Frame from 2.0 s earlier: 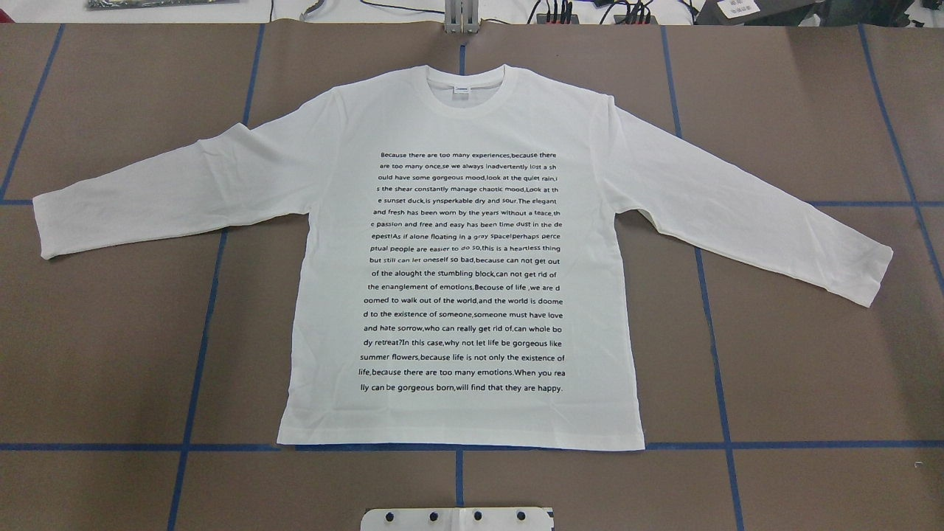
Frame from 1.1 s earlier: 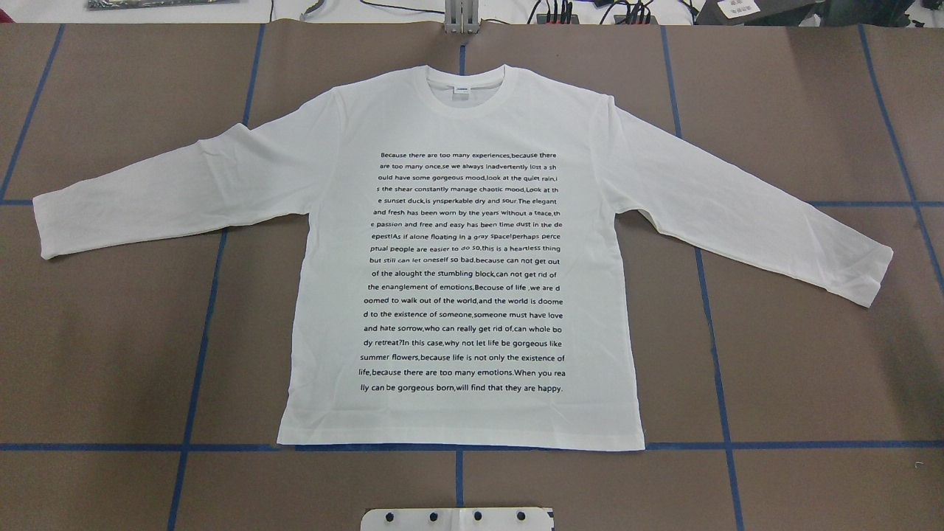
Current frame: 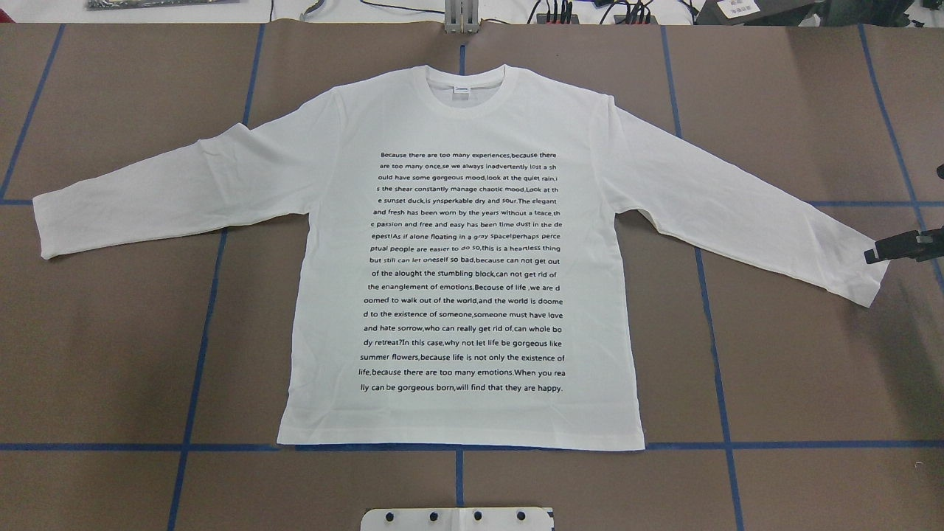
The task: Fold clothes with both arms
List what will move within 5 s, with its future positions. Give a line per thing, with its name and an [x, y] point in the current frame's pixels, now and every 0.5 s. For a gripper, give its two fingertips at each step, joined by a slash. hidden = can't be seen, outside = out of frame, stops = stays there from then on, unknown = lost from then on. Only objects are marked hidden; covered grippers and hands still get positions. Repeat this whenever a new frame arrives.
white long-sleeve shirt with black text: [462, 249] [462, 249] [462, 249] [462, 249] [462, 249] [462, 249] [462, 249] [452, 250] [443, 251] [434, 253] [431, 254]
robot's right gripper: [866, 259]/[913, 257] [857, 270]/[903, 267] [855, 276]/[897, 273] [854, 276]/[886, 274] [860, 272]/[877, 271] [868, 261]/[873, 261] [851, 226]/[852, 226] [769, 165]/[770, 165] [643, 89]/[644, 89] [497, 73]/[498, 73] [421, 120]/[422, 120]

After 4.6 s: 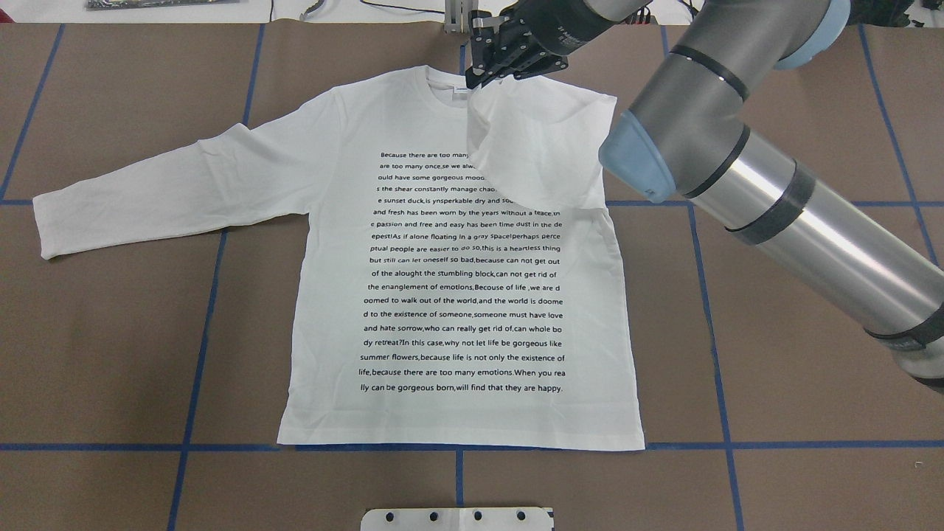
robot's left gripper: outside outside outside outside outside outside outside outside/[43, 217] outside/[49, 214] [2, 231]/[54, 222] [14, 236]/[60, 229]
robot's right gripper: [470, 82]/[471, 83] [410, 135]/[412, 136] [375, 178]/[376, 178] [342, 217]/[349, 217] [308, 221]/[351, 216] [373, 174]/[432, 170] [566, 146]/[627, 133] [727, 139]/[789, 127] [783, 153]/[845, 141] stops

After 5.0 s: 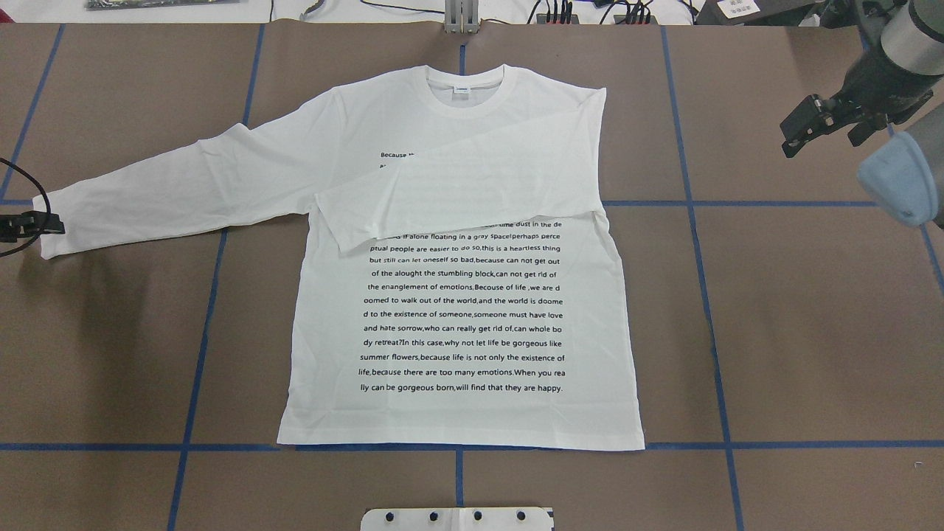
white long-sleeve shirt with black text: [431, 255] [431, 255] [431, 255] [431, 255] [432, 255] [434, 255] [437, 255] [445, 256] [453, 257] [459, 258] [462, 261]
robot's left gripper: [14, 236]/[60, 229] [25, 233]/[61, 227] [27, 232]/[62, 227] [28, 234]/[60, 228] [41, 230]/[55, 228] [67, 223]/[68, 223] [107, 193]/[108, 193] [201, 114]/[203, 114] [291, 73]/[293, 72] [345, 38]/[347, 37] [399, 43]/[401, 41]
robot's right gripper: [788, 152]/[849, 141] [787, 153]/[848, 143] [787, 152]/[849, 141] [788, 152]/[849, 141] [788, 152]/[850, 141] [791, 151]/[852, 140] [830, 182]/[894, 172] [873, 216]/[935, 207] [890, 221]/outside stops

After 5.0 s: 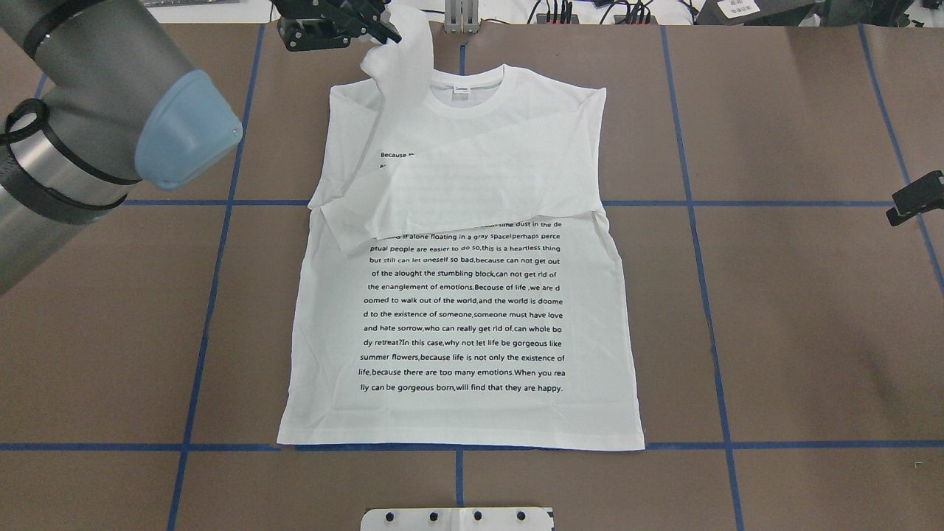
robot's left gripper: [402, 44]/[404, 43] [438, 62]/[440, 60] [495, 107]/[496, 105] [511, 143]/[512, 142] [524, 178]/[526, 178] [530, 200]/[531, 199] [541, 231]/[545, 229] [516, 258]/[546, 238] [457, 256]/[506, 226] [365, 246]/[423, 225] [298, 254]/[359, 239]
robot's right gripper: [893, 220]/outside [894, 220]/outside [891, 217]/outside [880, 215]/[941, 210] [868, 209]/[926, 204] [868, 207]/[926, 202] [877, 203]/[936, 199] [880, 194]/[939, 190] [849, 193]/[908, 191] [730, 248]/[788, 249] [653, 324]/[712, 325]

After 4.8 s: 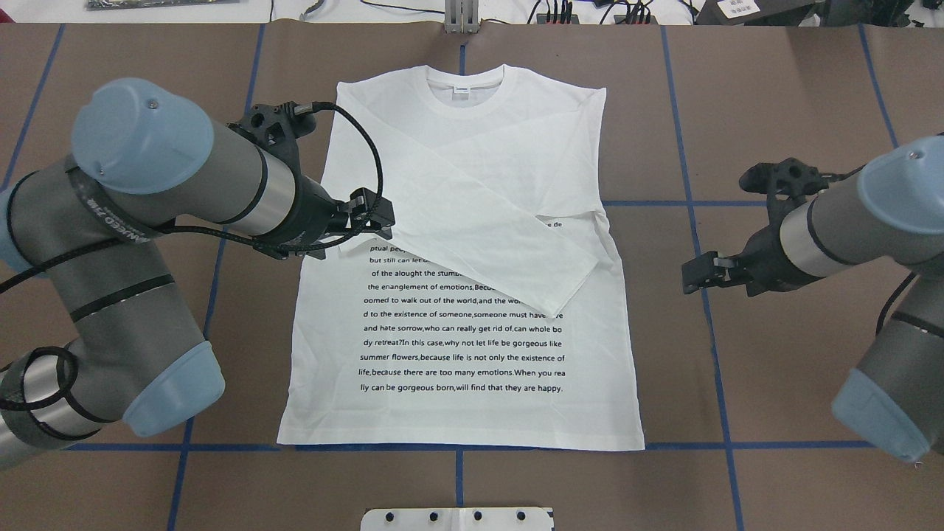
robot's left gripper: [323, 250]/[383, 233] [283, 259]/[344, 244] [262, 280]/[321, 263] [247, 301]/[305, 285] stops
robot's right gripper: [684, 290]/[742, 291] [628, 358]/[687, 358] [614, 398]/[673, 398] [605, 418]/[663, 417] [607, 425]/[661, 424] [601, 424]/[652, 423] [605, 424]/[652, 424] [610, 427]/[653, 427] [614, 429]/[650, 430] [618, 432]/[650, 433] [626, 435]/[639, 436]

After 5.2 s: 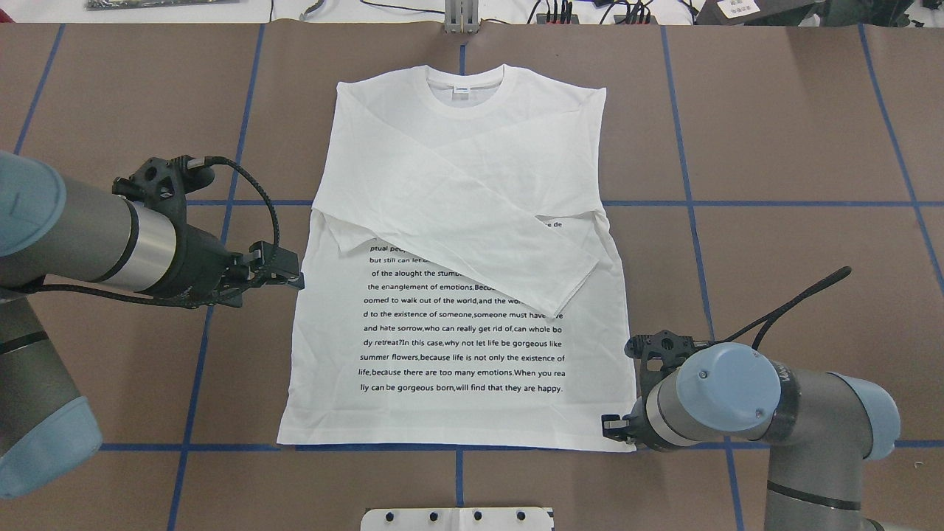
robot's left gripper: [243, 297]/[300, 281] [233, 301]/[289, 285] [224, 337]/[282, 317] [251, 401]/[308, 378] [253, 421]/[307, 400] [259, 432]/[305, 415] [265, 440]/[305, 426] [271, 440]/[302, 429] [276, 440]/[304, 430] [285, 438]/[303, 432] [303, 433]/[305, 433]
robot's right gripper: [627, 436]/[634, 436] [623, 432]/[626, 433] [617, 422]/[620, 422] [616, 407]/[618, 408] [617, 402]/[619, 402] [616, 401]/[619, 401] [617, 398]/[619, 398] [617, 397]/[620, 397] stops

